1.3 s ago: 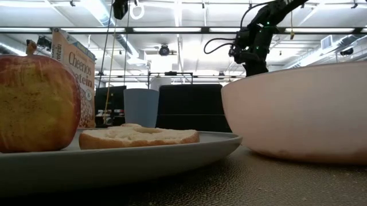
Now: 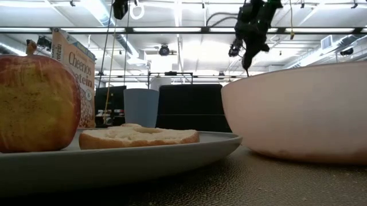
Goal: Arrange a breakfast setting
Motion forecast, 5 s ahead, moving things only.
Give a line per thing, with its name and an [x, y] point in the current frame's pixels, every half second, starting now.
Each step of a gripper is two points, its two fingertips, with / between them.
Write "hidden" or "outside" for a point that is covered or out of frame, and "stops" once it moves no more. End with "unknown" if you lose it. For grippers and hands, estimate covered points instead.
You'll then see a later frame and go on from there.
bagel half: [138, 138] [138, 138] [138, 138] [138, 138] [138, 138] [134, 138] [127, 137] stops
dark spoon: [248, 78] [255, 59] [261, 39] hidden hidden hidden hidden hidden hidden hidden hidden
robot's left gripper: outside outside outside outside outside outside outside outside outside outside [112, 5]/outside
robot's right gripper: [244, 59]/[245, 59] [240, 23]/[240, 24] outside outside [342, 30]/[344, 31] [334, 75]/[337, 76] [309, 91]/[311, 91] [298, 96]/[310, 98] [264, 86]/[273, 90] [244, 30]/[245, 36] [258, 21]/[258, 22]

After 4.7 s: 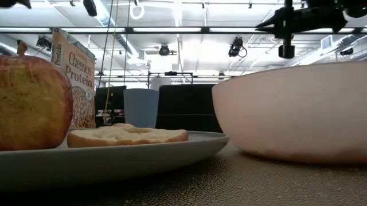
robot's left gripper: outside [111, 17]/[109, 7] [115, 47]/[116, 38] [111, 66]/[114, 59] [106, 75]/[110, 70] [112, 63]/[115, 57] [112, 71]/[115, 69] [113, 70]/[115, 69] [106, 45]/[107, 41] [105, 42]/[107, 38] [105, 42]/[107, 38]
robot's right gripper: [250, 23]/[251, 25] [261, 22]/[261, 22] outside [282, 24]/[282, 25] [278, 35]/[278, 35] [277, 28]/[277, 28] [275, 36]/[275, 37] stops

